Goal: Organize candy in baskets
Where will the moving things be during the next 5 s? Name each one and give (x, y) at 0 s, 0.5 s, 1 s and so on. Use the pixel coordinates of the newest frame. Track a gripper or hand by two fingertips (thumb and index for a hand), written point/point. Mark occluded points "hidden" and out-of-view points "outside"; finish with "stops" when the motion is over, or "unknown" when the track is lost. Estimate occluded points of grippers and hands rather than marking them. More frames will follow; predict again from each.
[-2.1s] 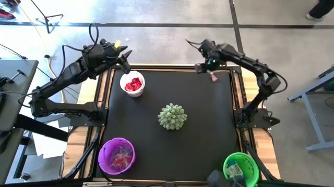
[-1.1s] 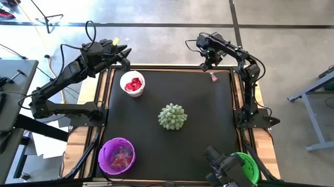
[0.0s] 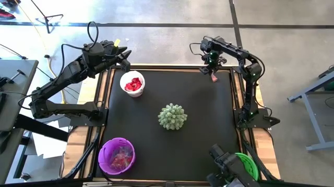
left gripper: (127, 47)/(131, 50) (129, 49)/(133, 52) (129, 49)/(134, 52) (129, 50)/(134, 53) (130, 50)/(134, 53) (130, 50)/(134, 53) (130, 50)/(134, 54) (130, 52)/(134, 56) (130, 54)/(134, 58) stops
right gripper: (217, 68)/(224, 63) (218, 67)/(226, 63) (216, 68)/(223, 64) (219, 67)/(227, 64) (215, 66)/(223, 63) (211, 65)/(218, 62) (209, 64)/(216, 61) (210, 62)/(218, 59) (209, 59)/(217, 56) (209, 50)/(217, 46) (216, 57)/(224, 53)
hand on the right: (226, 180)/(234, 173) (227, 179)/(235, 172) (226, 179)/(234, 172) (229, 178)/(237, 171) (224, 179)/(232, 172) (219, 180)/(226, 173) (215, 180)/(223, 173) (215, 178)/(223, 171) (214, 176)/(223, 169) (212, 168)/(221, 161) (219, 168)/(228, 160)

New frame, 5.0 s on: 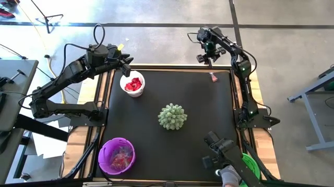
green plastic basket with candy: (242, 171) (241, 170) (241, 170) (241, 170) (240, 169) (240, 167) (239, 166) (238, 165) (237, 159) (238, 163) (237, 163)
right gripper: (216, 57)/(224, 53) (207, 63)/(214, 61) (198, 69)/(205, 69) (213, 79)/(219, 78) (220, 81)/(227, 80) (220, 78)/(226, 77) (217, 77)/(222, 74) (212, 76)/(216, 73) (211, 73)/(215, 69) (206, 73)/(211, 70) (213, 64)/(218, 62)

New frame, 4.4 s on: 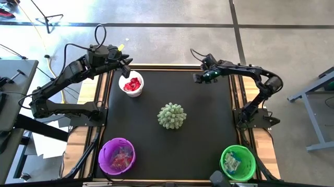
right gripper: (205, 74)/(210, 71) (212, 66)/(217, 63) (218, 58)/(224, 55) (221, 56)/(228, 53) (223, 55)/(231, 52) (221, 53)/(230, 50) (217, 55)/(225, 51) (213, 56)/(222, 52) (212, 56)/(221, 51) (214, 59)/(223, 54) (217, 67)/(225, 64)
hand on the right: outside outside outside outside (233, 177)/(242, 169) (230, 171)/(239, 163) (223, 167)/(233, 158) (219, 169)/(228, 161) (219, 172)/(228, 163) (220, 173)/(229, 165) outside

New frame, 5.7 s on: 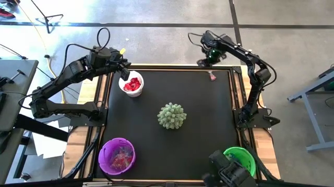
left gripper: (128, 60)/(131, 63) (128, 60)/(131, 63) (128, 60)/(131, 63) (128, 60)/(131, 63) (128, 60)/(131, 63) (132, 61)/(133, 66) (140, 62)/(140, 68) (147, 68)/(148, 72) (153, 74)/(155, 78) (154, 80)/(156, 84) (154, 84)/(157, 88)
right gripper: (212, 60)/(220, 58) (210, 57)/(216, 54) (209, 55)/(215, 52) (212, 58)/(219, 55) (210, 67)/(218, 66) (213, 93)/(219, 90) (224, 126)/(229, 124) (228, 143)/(233, 139) (230, 155)/(236, 147) (232, 157)/(236, 150) (232, 159)/(236, 153)

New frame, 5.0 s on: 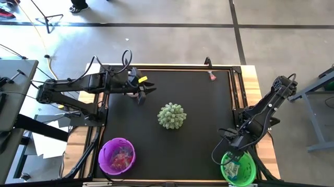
green plastic basket with candy: (239, 168) (238, 170) (237, 171) (237, 172) (237, 172) (233, 170) (224, 168) (214, 167) (206, 160) (201, 158) (199, 159)
left gripper: (154, 84)/(157, 88) (154, 85)/(157, 89) (154, 86)/(157, 90) (154, 86)/(157, 90) (154, 86)/(157, 90) (154, 86)/(157, 90) (154, 86)/(157, 90) (154, 86)/(157, 90) (155, 88)/(157, 93) (154, 90)/(155, 94) (153, 91)/(154, 95)
right gripper: (232, 159)/(236, 153) (232, 160)/(235, 155) (231, 160)/(233, 157) (231, 160)/(233, 157) (231, 161)/(233, 158) (228, 159)/(230, 156) (221, 157)/(223, 154) (214, 154)/(217, 152) (207, 148)/(209, 146) (204, 146)/(206, 143) (203, 146)/(205, 144)

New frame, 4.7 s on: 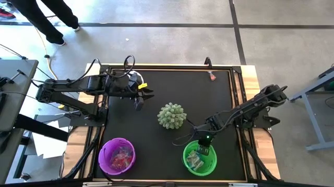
left gripper: (153, 90)/(154, 95) (152, 91)/(154, 95) (152, 90)/(154, 95) (151, 89)/(153, 94) (151, 89)/(152, 94) (150, 88)/(152, 93) (150, 87)/(151, 91) (147, 80)/(149, 85) (140, 66)/(142, 71) (137, 54)/(140, 58) (136, 50)/(140, 54)
right gripper: (203, 145)/(205, 143) (203, 147)/(205, 143) (203, 147)/(207, 141) (203, 146)/(208, 139) (202, 144)/(207, 137) (202, 135)/(208, 130) (202, 122)/(209, 118) (207, 85)/(213, 82) (213, 70)/(219, 68) (215, 68)/(222, 66) (216, 69)/(223, 66)

